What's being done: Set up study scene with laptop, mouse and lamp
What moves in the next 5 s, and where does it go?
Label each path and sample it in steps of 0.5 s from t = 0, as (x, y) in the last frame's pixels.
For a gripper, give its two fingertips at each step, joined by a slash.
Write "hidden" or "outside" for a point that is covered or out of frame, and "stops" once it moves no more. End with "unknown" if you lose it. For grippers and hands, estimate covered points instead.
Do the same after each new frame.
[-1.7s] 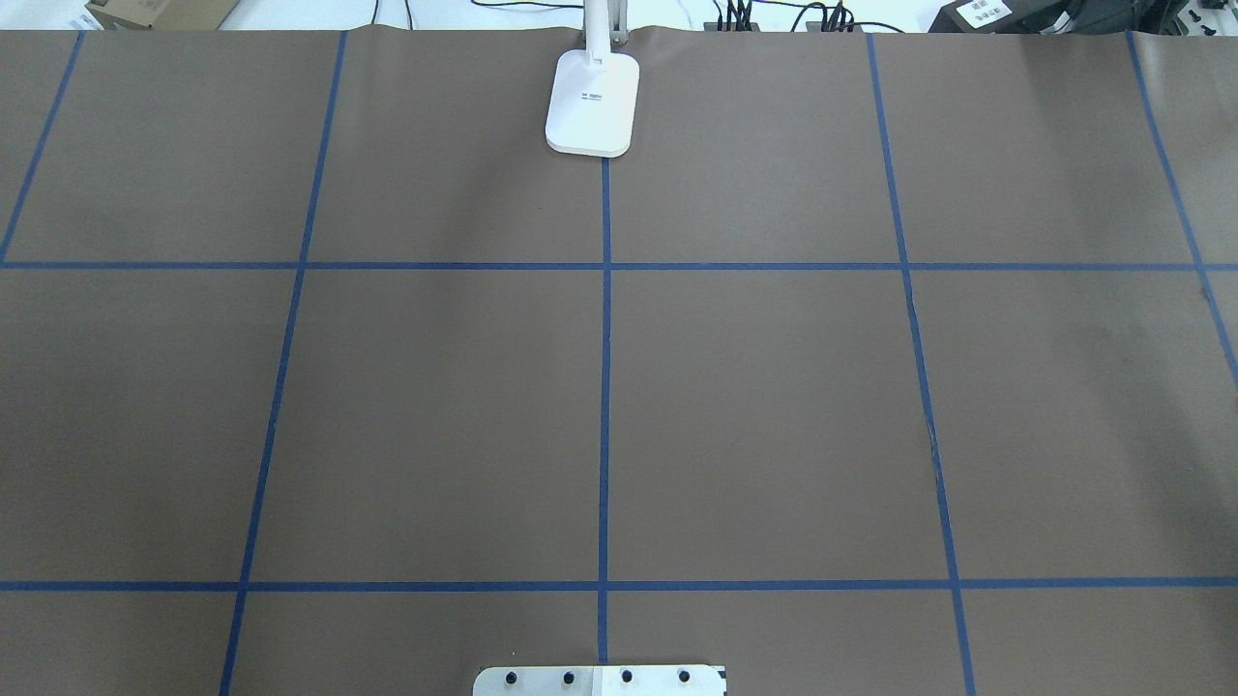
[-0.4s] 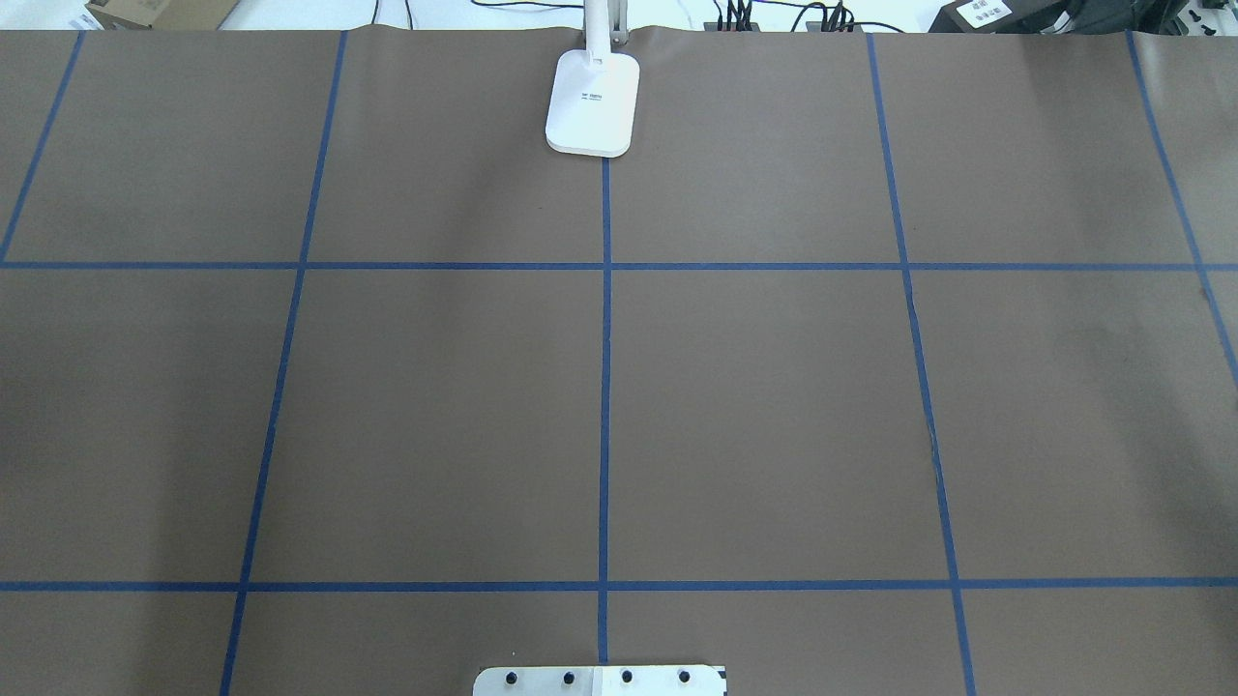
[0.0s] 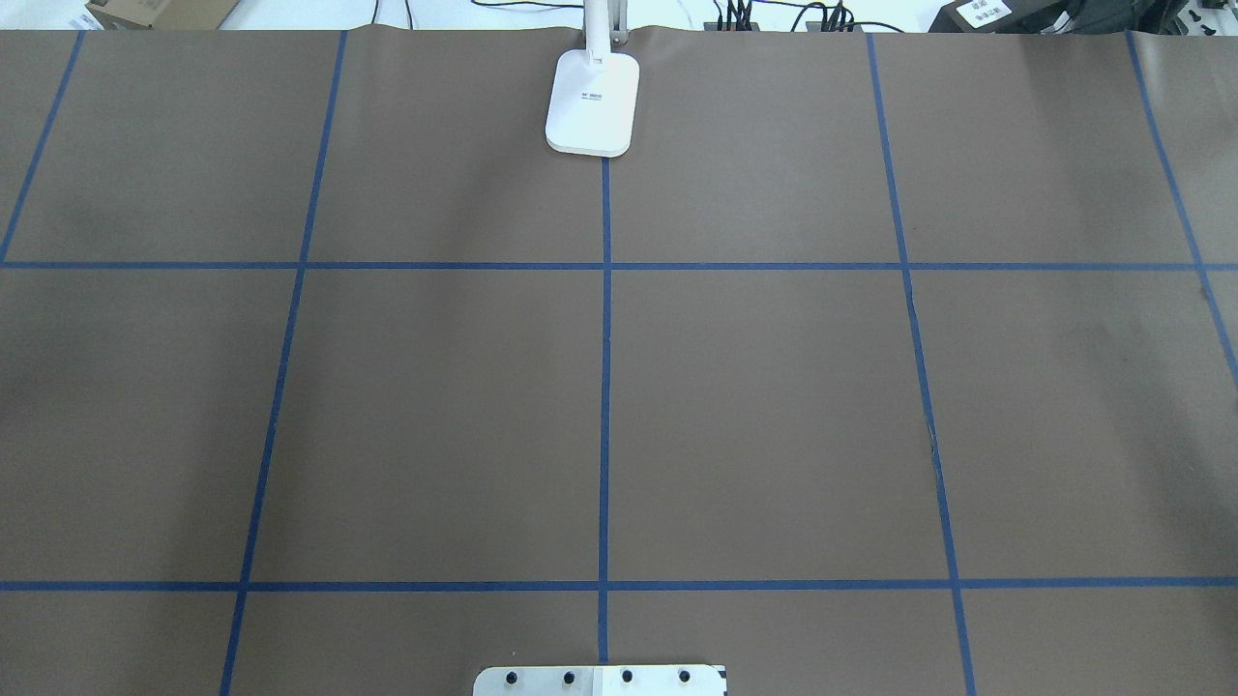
grey laptop: hidden (0, 371) (160, 347) (332, 321) (453, 299) (538, 289) (579, 268) (541, 253) (523, 258) stops
robot's left gripper: outside outside outside (297, 178)/(299, 173) (459, 177)/(460, 172) (551, 143)/(552, 138) (565, 125)/(565, 120) (530, 120)/(531, 116) (512, 128)/(513, 125) (500, 136)/(502, 121) (455, 138)/(466, 85)

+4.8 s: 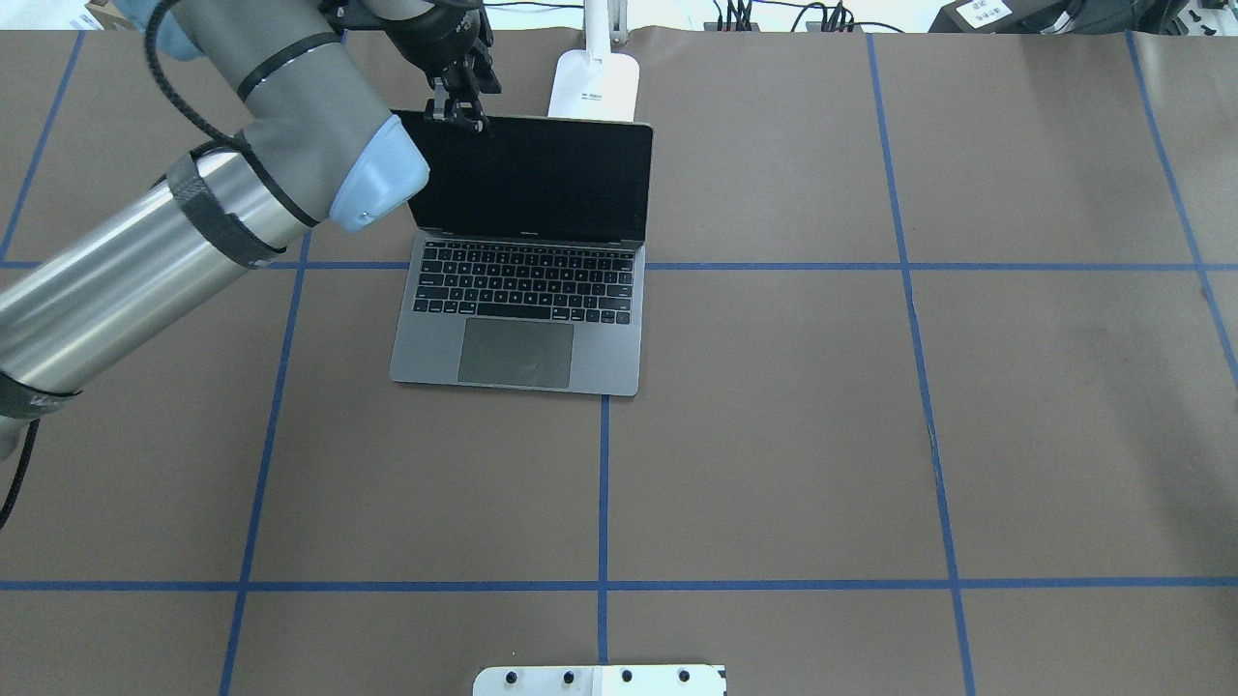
robot's left gripper: (485, 127)/(491, 94) (353, 198)/(390, 113) (141, 294)/(221, 243) outside/(46, 301) outside/(2, 291) outside outside/(3, 275) outside/(4, 273) outside/(4, 272) outside/(0, 271) outside

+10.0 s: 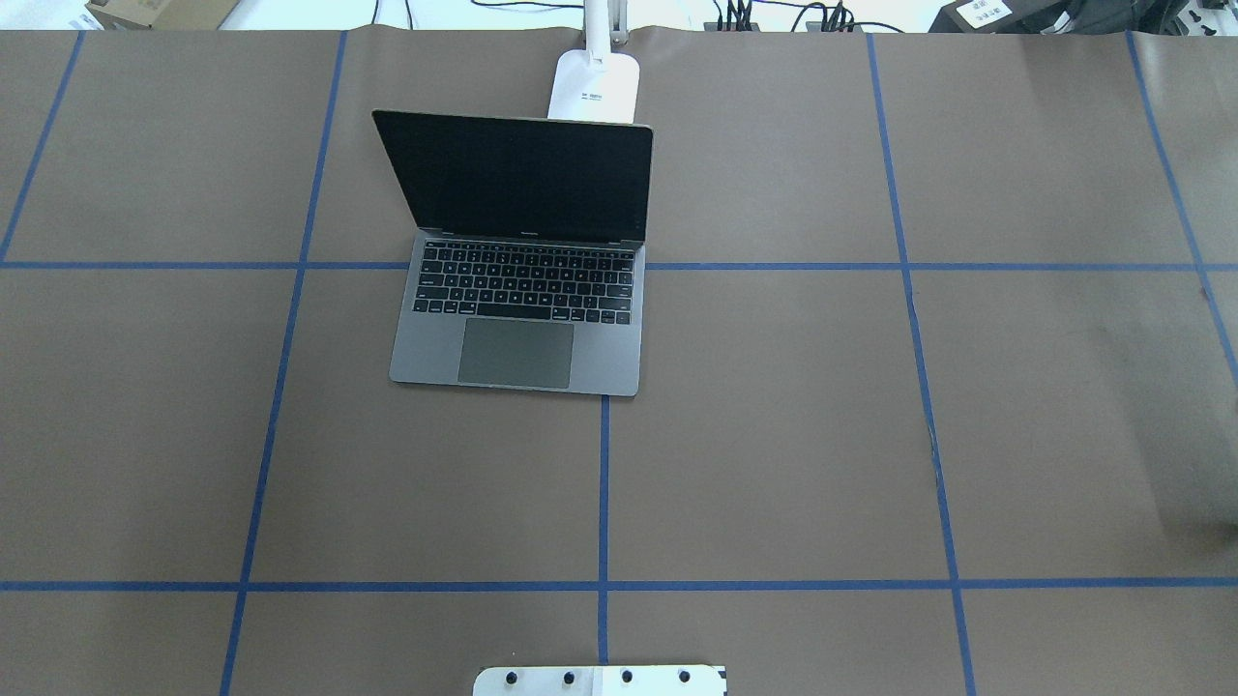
black mouse pad: hidden (1099, 371) (1004, 361) (898, 341) (842, 323) (817, 316) (809, 327) (809, 334) (808, 335) (803, 339) (798, 343)
robot's right gripper: outside (1187, 345)/(1187, 345) (986, 316)/(986, 316) (884, 281)/(884, 281) (822, 257)/(822, 258) (801, 250)/(801, 250) (791, 262)/(791, 262) (785, 261)/(790, 267) (765, 235)/(779, 251) (755, 209)/(769, 228) (818, 218)/(835, 241)

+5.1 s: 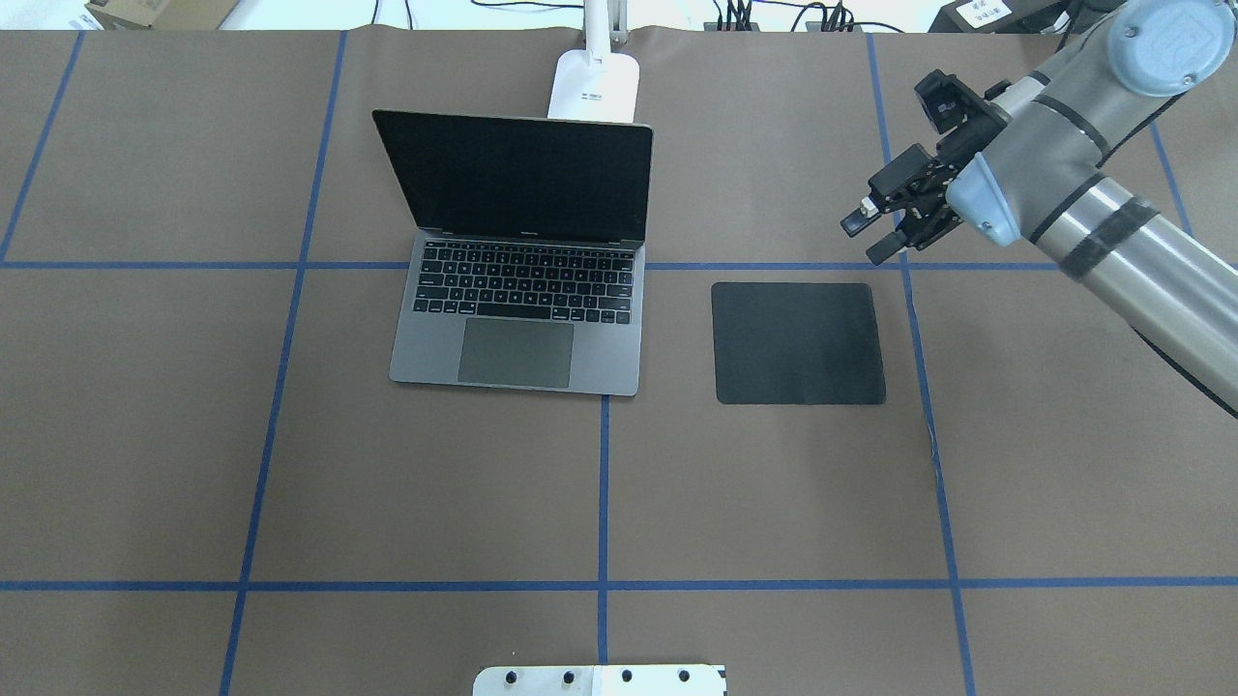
robot's right gripper: (844, 229)/(865, 253) (944, 268)/(983, 296) (1039, 298)/(1094, 312) (1153, 277)/(1206, 271) (1215, 245)/outside (1227, 242)/outside (1227, 246)/outside (1225, 245)/outside stops

